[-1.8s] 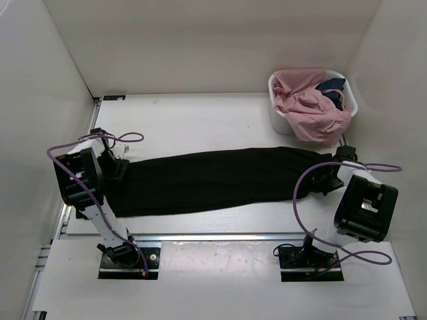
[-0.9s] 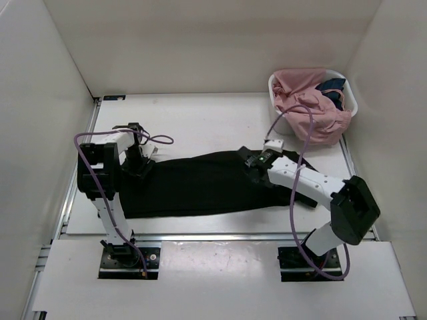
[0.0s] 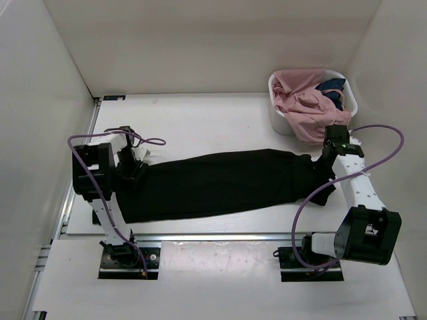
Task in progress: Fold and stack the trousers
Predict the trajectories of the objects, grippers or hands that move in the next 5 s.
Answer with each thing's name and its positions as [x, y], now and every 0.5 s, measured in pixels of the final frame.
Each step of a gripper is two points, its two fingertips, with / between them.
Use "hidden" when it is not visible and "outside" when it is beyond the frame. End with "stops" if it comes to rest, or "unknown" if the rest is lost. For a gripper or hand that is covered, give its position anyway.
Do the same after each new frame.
black trousers: [207, 185] [205, 187] [204, 182] [197, 188] [180, 193] [172, 194] stops
robot's left gripper: [122, 188]/[135, 192] [118, 191]/[131, 195] [117, 192]/[131, 196] [118, 191]/[132, 194] [112, 195]/[127, 198] [112, 195]/[126, 198] [112, 194]/[127, 197] [106, 167]/[123, 171] [158, 164]/[170, 170] [179, 184]/[181, 185] [173, 186]/[173, 186]
robot's right gripper: [321, 174]/[323, 175] [311, 186]/[326, 202] [313, 177]/[313, 177] [321, 165]/[323, 167] [243, 173]/[245, 173] [208, 176]/[210, 175] [176, 195]/[192, 178] [219, 187]/[235, 175] [212, 190]/[224, 180] [217, 182]/[219, 181] [237, 175]/[237, 175]

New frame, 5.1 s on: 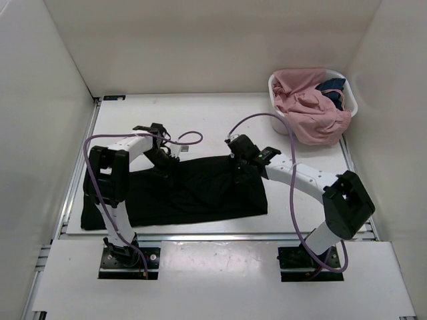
robot's right gripper: [235, 178]/[235, 178] [234, 186]/[246, 178] [204, 200]/[212, 188] [198, 196]/[204, 191] [202, 183]/[202, 183] [190, 194]/[199, 187] [199, 191]/[202, 189] [200, 189]/[205, 186] [203, 190]/[208, 186] [198, 178]/[198, 178] [190, 167]/[194, 167]

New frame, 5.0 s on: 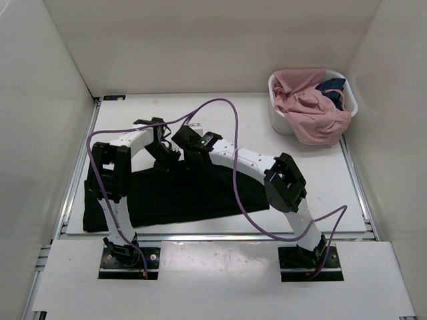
black trousers: [175, 191] [175, 191] [175, 191] [175, 191] [175, 191] [175, 191] [175, 191] [175, 190] [174, 189] [168, 190] [167, 189]
robot's left gripper: [174, 182]/[174, 182] [171, 181]/[172, 181] [171, 181]/[172, 181] [171, 180]/[172, 181] [172, 180]/[172, 180] [172, 180]/[173, 180] [172, 179]/[173, 180] [173, 181]/[173, 181] [174, 178]/[174, 178] [173, 180]/[173, 180] [163, 175]/[166, 176]
robot's right gripper: [191, 167]/[192, 167] [203, 184]/[217, 176] [203, 199]/[216, 191] [210, 186]/[210, 186] [197, 193]/[208, 186] [199, 190]/[210, 184] [208, 186]/[208, 186] [201, 169]/[201, 169] [183, 184]/[183, 184] [156, 185]/[161, 186] [153, 192]/[170, 185]

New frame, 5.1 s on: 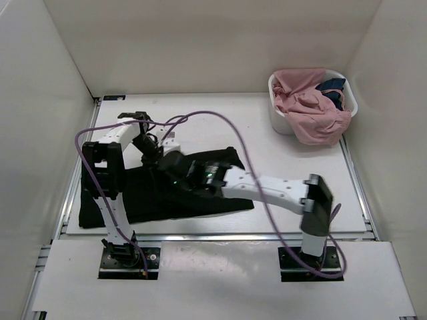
black trousers: [167, 189] [167, 189] [167, 189] [168, 190] [168, 190] [168, 190] [175, 185] [188, 177] [190, 177] [203, 175] [240, 173]
robot's left gripper: [161, 175]/[166, 176] [160, 159]/[172, 162] [174, 166]/[181, 171] [169, 161]/[169, 161] [162, 166]/[168, 167] [130, 172]/[140, 173] [114, 194]/[124, 194] [128, 168]/[139, 170] [112, 186]/[124, 185] [112, 191]/[123, 190] [156, 176]/[166, 178]
robot's right gripper: [156, 189]/[173, 181] [222, 177]/[237, 173] [242, 181]/[256, 182] [245, 188]/[245, 188] [243, 188]/[251, 190] [239, 162]/[248, 165] [247, 161]/[247, 161] [257, 152]/[270, 159] [255, 166]/[269, 173] [266, 173]/[266, 173] [271, 130]/[271, 130]

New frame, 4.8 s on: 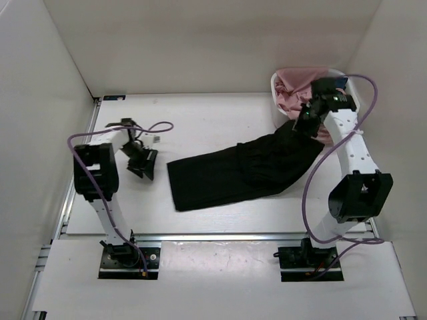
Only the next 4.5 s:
black trousers: [245, 168] [228, 183] [226, 189] [229, 191] [229, 191] [225, 188] [213, 169] [214, 165] stops
robot's left gripper: [143, 177]/[153, 179] [177, 177]/[185, 178] [185, 184]/[190, 183] [163, 162]/[171, 164] [182, 184]/[192, 190] [187, 183]/[187, 183] [176, 145]/[184, 151] [147, 108]/[165, 118] [82, 161]/[106, 160] [78, 167]/[102, 163]
robot's right gripper: [292, 137]/[292, 137] [221, 175]/[221, 175] [217, 190]/[218, 189] [200, 194]/[213, 182] [255, 168]/[274, 166] [257, 180]/[265, 181] [240, 175]/[250, 180] [255, 148]/[275, 157] [321, 143]/[343, 157] [322, 139]/[344, 154]

